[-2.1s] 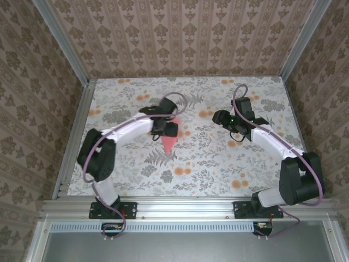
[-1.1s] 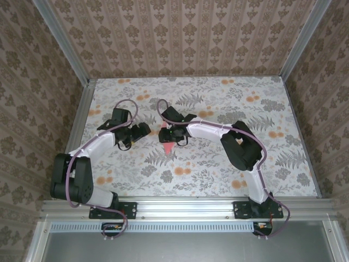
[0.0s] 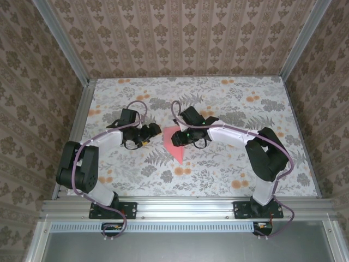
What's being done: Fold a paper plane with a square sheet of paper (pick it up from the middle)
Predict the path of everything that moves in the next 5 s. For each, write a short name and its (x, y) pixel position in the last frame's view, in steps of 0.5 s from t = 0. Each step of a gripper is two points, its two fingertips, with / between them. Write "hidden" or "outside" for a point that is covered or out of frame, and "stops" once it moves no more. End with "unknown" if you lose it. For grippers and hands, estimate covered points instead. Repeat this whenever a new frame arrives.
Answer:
robot's left gripper: (149, 140)/(160, 133) (149, 140)/(160, 133) (150, 140)/(159, 133) (153, 143)/(161, 137) (160, 145)/(164, 141) (163, 140)/(165, 138) (165, 141)/(165, 141) (163, 140)/(163, 140) stops
robot's right gripper: (174, 142)/(179, 141) (175, 139)/(179, 139) (173, 140)/(177, 139) (171, 141)/(174, 139) (172, 139)/(175, 138) (172, 139)/(175, 138) (174, 135)/(180, 131) (176, 149)/(182, 142) (168, 154)/(172, 146) (168, 150)/(171, 145) (170, 147)/(173, 142)

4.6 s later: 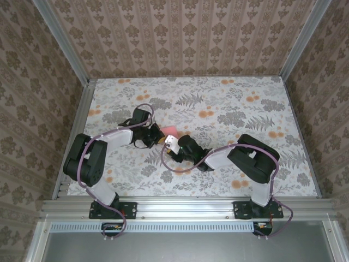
robot's left gripper: (164, 138)/(164, 138) (163, 138)/(163, 138) (163, 138)/(163, 138) (158, 137)/(160, 135) (144, 137)/(148, 131) (155, 137)/(160, 132) (163, 134)/(167, 131) (165, 135)/(167, 133) (171, 135)/(174, 133) (172, 135)/(173, 135) (171, 136)/(172, 136)
robot's right gripper: (169, 149)/(171, 145) (170, 146)/(173, 142) (169, 144)/(171, 141) (169, 143)/(169, 143) (172, 141)/(172, 140) (174, 136)/(174, 136) (175, 138)/(175, 138) stops

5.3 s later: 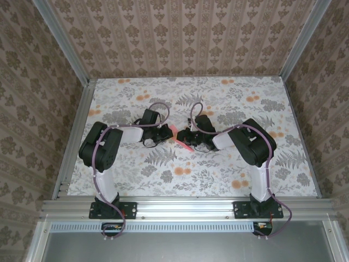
robot's left gripper: (172, 136)/(172, 136) (172, 136)/(172, 136) (172, 136)/(172, 136) (172, 136)/(172, 136) (172, 136)/(173, 136) (172, 135)/(173, 135) (170, 133)/(172, 132) (178, 134)/(180, 133) (177, 137)/(178, 136) stops
robot's right gripper: (176, 138)/(177, 138) (179, 137)/(183, 139) (181, 135)/(185, 137) (181, 144)/(186, 144) (179, 144)/(183, 143) (181, 143)/(183, 143) (182, 141)/(182, 141) (182, 140)/(182, 140) (182, 140)/(182, 140) (181, 140)/(183, 141) (185, 144)/(186, 144)

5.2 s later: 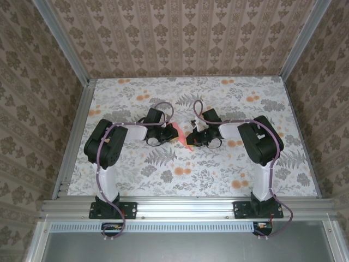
robot's right gripper: (186, 144)/(186, 144) (188, 146)/(188, 147) (190, 149)/(191, 149) (188, 146)/(191, 146) (186, 147)/(190, 146) (188, 147)/(191, 146) (189, 147)/(190, 147) (189, 145)/(192, 144) (179, 141)/(181, 141) (183, 144)/(185, 144) (185, 145)/(187, 145)

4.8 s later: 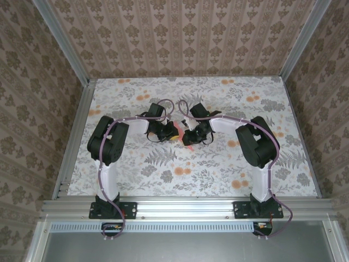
robot's right gripper: (184, 144)/(186, 144) (185, 146)/(187, 146) (186, 147)/(188, 146) (189, 148)/(192, 147) (190, 149)/(192, 149) (191, 149)/(192, 149) (182, 142)/(184, 141) (184, 148)/(186, 147) (186, 149)/(188, 148) (188, 149)/(189, 149) (188, 145)/(190, 145)

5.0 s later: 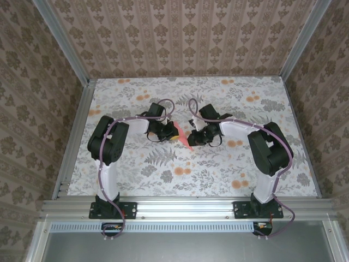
robot's left gripper: (177, 137)/(178, 137) (177, 137)/(178, 137) (177, 137)/(178, 136) (178, 137)/(180, 136) (183, 137)/(184, 136) (183, 140)/(184, 140) (178, 138)/(179, 137) (173, 134)/(174, 133) (166, 129)/(167, 129) (158, 124)/(159, 124) (181, 132)/(182, 132)

